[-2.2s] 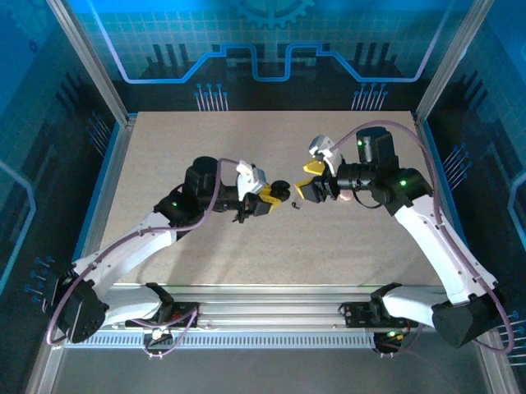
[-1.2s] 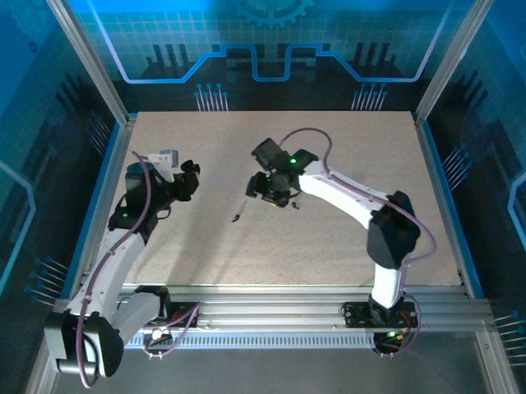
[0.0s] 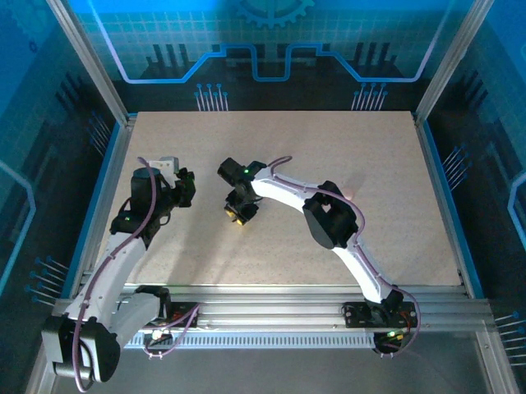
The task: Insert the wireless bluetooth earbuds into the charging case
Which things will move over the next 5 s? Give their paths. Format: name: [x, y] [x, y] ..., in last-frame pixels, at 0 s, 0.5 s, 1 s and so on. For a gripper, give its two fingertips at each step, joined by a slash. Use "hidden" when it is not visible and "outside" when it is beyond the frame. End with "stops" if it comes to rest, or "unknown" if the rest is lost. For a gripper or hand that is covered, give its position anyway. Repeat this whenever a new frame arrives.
black charging case: [186, 176] [186, 176] [196, 181] [222, 196] [251, 213] [254, 213] stops
robot's left gripper: [187, 183]/[191, 182] [187, 183]/[191, 182] [192, 186]/[196, 186] [227, 200]/[230, 201] [250, 218]/[253, 221] [254, 220]/[257, 224] [257, 218]/[259, 222] stops
robot's right gripper: [233, 216]/[239, 222] [236, 218]/[240, 221] [253, 218]/[256, 220] [280, 205]/[283, 206] [282, 188]/[287, 188] [282, 192]/[286, 190] [272, 208]/[276, 204] [262, 213]/[265, 208] [257, 213]/[260, 209] [258, 212]/[261, 208] [262, 214]/[265, 210]

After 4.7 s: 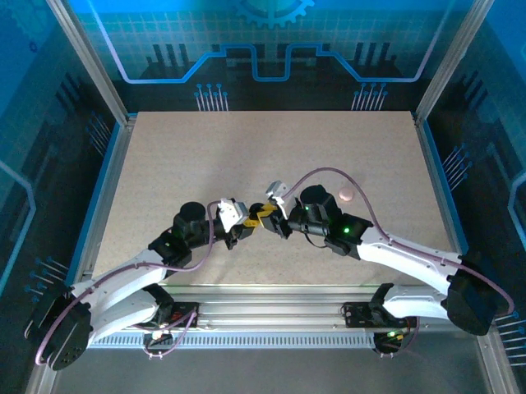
robot's right gripper: [260, 214]/[263, 210] [263, 212]/[266, 208] [267, 209]/[269, 205] [270, 209]/[273, 204] [269, 212]/[271, 207] [268, 212]/[269, 208] [270, 213]/[272, 208] [270, 215]/[272, 210] [269, 215]/[271, 211] [268, 216]/[269, 212] [267, 219]/[268, 212]

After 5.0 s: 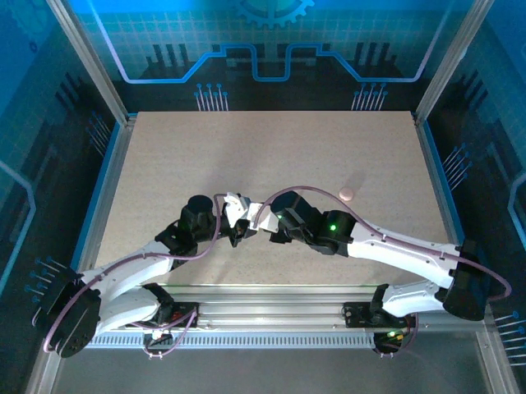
robot's right gripper: [266, 219]/[268, 212] [270, 220]/[275, 207] [279, 219]/[288, 211] [284, 213]/[295, 209] [273, 213]/[280, 213] [271, 212]/[277, 212] [269, 211]/[274, 211] [268, 212]/[273, 212] [266, 213]/[271, 212] [262, 213]/[267, 213] [260, 214]/[265, 213]

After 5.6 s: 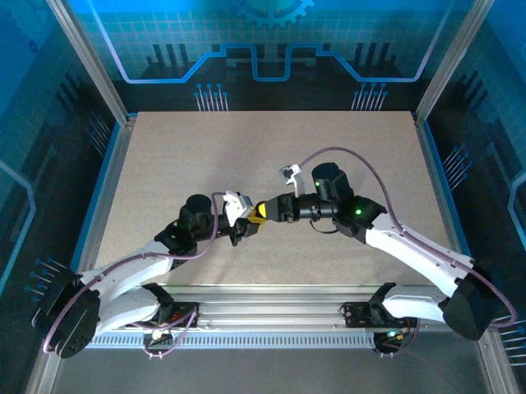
black charging case: [263, 210] [260, 205] [247, 206] [240, 209] [236, 211] [235, 212] [235, 212] [238, 212] [246, 210] [258, 203] [267, 197]
black earbud: hidden [261, 207] hidden hidden hidden hidden hidden hidden hidden hidden [268, 198]
robot's left gripper: [262, 215]/[264, 219] [258, 210]/[260, 214] [245, 212]/[248, 215] [236, 215]/[239, 217] [234, 217]/[238, 219] [233, 218]/[237, 220] [234, 218]/[237, 220] [235, 218]/[238, 220] [245, 215]/[248, 217] [256, 209]/[259, 212] [266, 201]/[269, 204]
robot's right gripper: [261, 209]/[266, 207] [280, 200]/[289, 199] [291, 202]/[299, 196] [290, 206]/[298, 200] [292, 205]/[298, 199] [292, 207]/[297, 201] [292, 205]/[297, 201] [293, 204]/[297, 201] [295, 200]/[299, 198] [292, 191]/[295, 191] [288, 187]/[292, 187]

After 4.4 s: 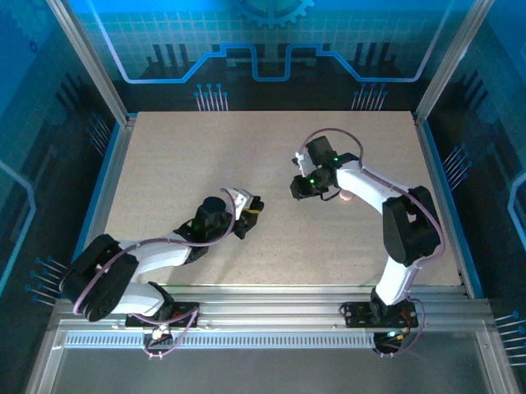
black charging case: [256, 204] [266, 197] [268, 195] [269, 194] [268, 191] [268, 190] [268, 190] [267, 190] [269, 191] stops
black earbud: [298, 198] hidden hidden hidden hidden hidden hidden hidden hidden hidden [275, 196]
robot's left gripper: [254, 210]/[257, 212] [265, 202]/[268, 205] [268, 200]/[271, 203] [269, 199]/[272, 201] [268, 197]/[271, 199] [269, 196]/[271, 199] [269, 196]/[272, 198] [269, 195]/[271, 198] [270, 197]/[273, 199] stops
robot's right gripper: [294, 194]/[297, 193] [291, 187]/[294, 187] [280, 189]/[283, 190] [276, 183]/[279, 183] [272, 183]/[275, 183] [274, 183]/[277, 183] [274, 183]/[277, 183] [274, 182]/[277, 182] [274, 184]/[278, 183] [277, 185]/[280, 184] [277, 190]/[280, 189]

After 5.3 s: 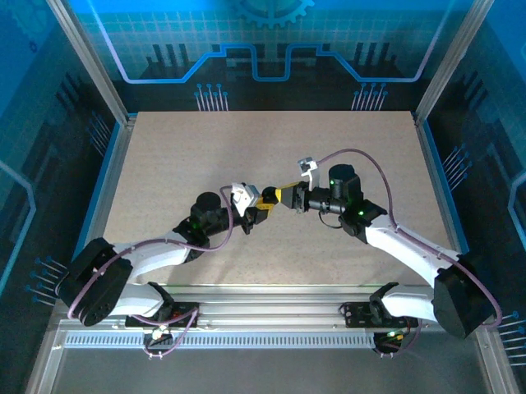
black charging case: [270, 195] [270, 196] [270, 197] [270, 197] [271, 197] [274, 199] [276, 202] [277, 205] stops
black earbud: [271, 197] [270, 198] [271, 198] [271, 199] [272, 199] [275, 200] [277, 204] [278, 207] stops
black earbud: [275, 198] [274, 199] [274, 199] [275, 199] [276, 199] [279, 201] [281, 205] [282, 209] stops
robot's left gripper: [269, 201]/[272, 204] [269, 202]/[271, 205] [269, 201]/[271, 205] [269, 202]/[271, 206] [270, 202]/[272, 206] [273, 203]/[275, 207] [275, 206]/[277, 210] [276, 211]/[278, 215] stops
robot's right gripper: [277, 192]/[280, 190] [276, 194]/[278, 193] [276, 195]/[279, 194] [276, 197]/[279, 195] [281, 194]/[288, 189] [290, 196]/[301, 185] [293, 213]/[303, 192] [294, 227]/[298, 203] [286, 224]/[286, 203] [286, 223]/[285, 206] [289, 217]/[289, 200]

